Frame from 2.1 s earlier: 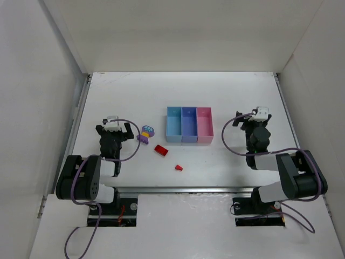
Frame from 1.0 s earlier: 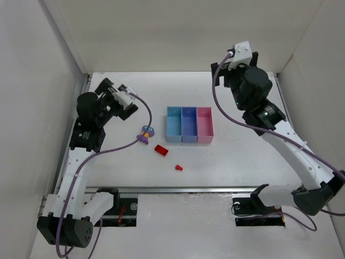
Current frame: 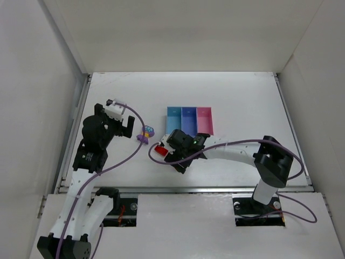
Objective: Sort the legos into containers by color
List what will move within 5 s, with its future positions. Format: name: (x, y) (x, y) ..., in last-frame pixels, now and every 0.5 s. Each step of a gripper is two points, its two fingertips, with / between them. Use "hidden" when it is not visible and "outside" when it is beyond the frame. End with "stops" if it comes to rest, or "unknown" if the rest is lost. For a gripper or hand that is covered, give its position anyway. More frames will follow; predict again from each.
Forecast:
small red lego: hidden hidden hidden hidden (202, 119) (185, 130) stops
round purple lego with teal print: (148, 131) (148, 131) (148, 131) (148, 131) (148, 131) (148, 131) (148, 131) hidden (148, 131) hidden (150, 121)
robot's left gripper: (111, 112)/(132, 120) (110, 113)/(131, 119) (110, 112)/(131, 118) (118, 114)/(137, 123) (127, 124)/(142, 135) (131, 123)/(146, 134) (136, 125)/(149, 136) (139, 129)/(150, 137) (144, 132)/(148, 135) (143, 132)/(147, 136) (139, 131)/(143, 134)
robot's right gripper: (178, 171)/(184, 160) (176, 169)/(180, 163) (178, 165)/(180, 162) (204, 101)/(207, 101) (198, 115)/(211, 114) (201, 112)/(213, 111) (197, 109)/(209, 107) (196, 108)/(208, 106) (196, 109)/(208, 107) (192, 109)/(203, 106) (189, 109)/(200, 106)

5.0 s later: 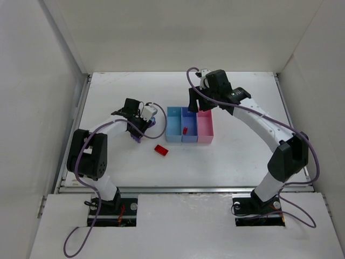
round purple lego with teal print: (150, 121) (150, 122) hidden hidden (176, 112) (174, 125) (172, 129) stops
robot's left gripper: (139, 132)/(143, 135) (137, 123)/(149, 134) (147, 121)/(151, 125) (149, 101)/(155, 104) (172, 114)/(177, 117) (170, 117)/(178, 123) (157, 106)/(171, 116) (128, 128)/(139, 142) (129, 132)/(140, 145) (129, 134)/(139, 144) (132, 135)/(139, 142)
robot's right gripper: (189, 109)/(200, 105) (190, 107)/(202, 104) (192, 107)/(204, 103) (198, 106)/(210, 104) (204, 107)/(217, 106) (205, 107)/(219, 106) (204, 108)/(217, 106) (193, 117)/(206, 113) stops

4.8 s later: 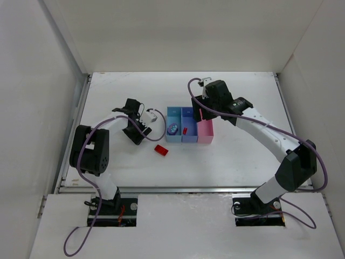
yellow lego brick: hidden hidden hidden hidden hidden hidden hidden (201, 107) (208, 112) (215, 117) (215, 117)
robot's left gripper: (132, 135)/(139, 143) (132, 134)/(140, 141) (135, 103)/(143, 113) (157, 104)/(162, 118) (161, 106)/(166, 119) (161, 106)/(166, 119) (161, 110)/(167, 122) (152, 118)/(158, 129) (160, 119)/(167, 129) (167, 120)/(173, 128) (167, 120)/(174, 128)
robot's right gripper: (194, 117)/(206, 113) (194, 117)/(206, 113) (187, 106)/(198, 102) (170, 105)/(177, 101) (163, 109)/(170, 105) (163, 109)/(167, 107) (166, 111)/(170, 110) (181, 103)/(185, 103) (208, 106)/(213, 107) (211, 114)/(217, 114) (212, 114)/(218, 114)

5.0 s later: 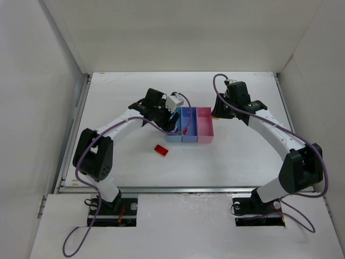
large red lego brick: (161, 150) (161, 150) (161, 150) (161, 150) (161, 150) (161, 150) (161, 150) (161, 150) hidden (153, 144) (153, 145)
yellow lego brick: (215, 117) (216, 119) (215, 120) (205, 121) (205, 132) (205, 132) hidden hidden (205, 132) hidden hidden
robot's left gripper: (167, 120)/(174, 128) (168, 118)/(175, 126) (165, 115)/(176, 127) (159, 101)/(173, 114) (150, 114)/(158, 132) (137, 115)/(148, 132) (106, 114)/(129, 119) (105, 117)/(128, 119) (104, 117)/(127, 119) (100, 114)/(124, 115) (85, 108)/(111, 107)
robot's right gripper: (212, 114)/(218, 114) (213, 117)/(219, 117) (211, 117)/(217, 118) (202, 119)/(207, 119) (197, 120)/(208, 120) (175, 128)/(185, 120) (162, 159)/(170, 146) (162, 158)/(170, 146) (161, 157)/(161, 157) (146, 150)/(155, 137) (143, 148)/(155, 135)

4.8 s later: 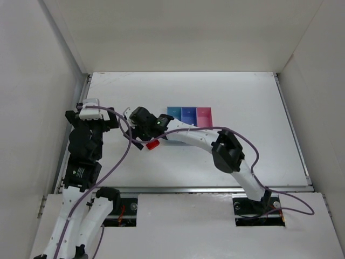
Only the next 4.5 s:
large red lego brick: (153, 145) (153, 145) (152, 146) (150, 139) (161, 124) (185, 118) stops
robot's left gripper: (85, 109)/(111, 107) (89, 108)/(115, 108) (90, 107)/(116, 108) (88, 108)/(114, 108) (76, 99)/(105, 99) (82, 98)/(110, 98) (83, 97)/(111, 98) (85, 99)/(112, 101) (88, 104)/(114, 106) (92, 104)/(117, 106)
robot's right gripper: (137, 144)/(148, 131) (147, 151)/(159, 139) (146, 150)/(157, 140) (146, 153)/(155, 145) (171, 105)/(183, 100) (185, 118)/(195, 110) (185, 119)/(197, 109) (238, 88)/(257, 91) (290, 100)/(310, 114) (294, 100)/(313, 116)

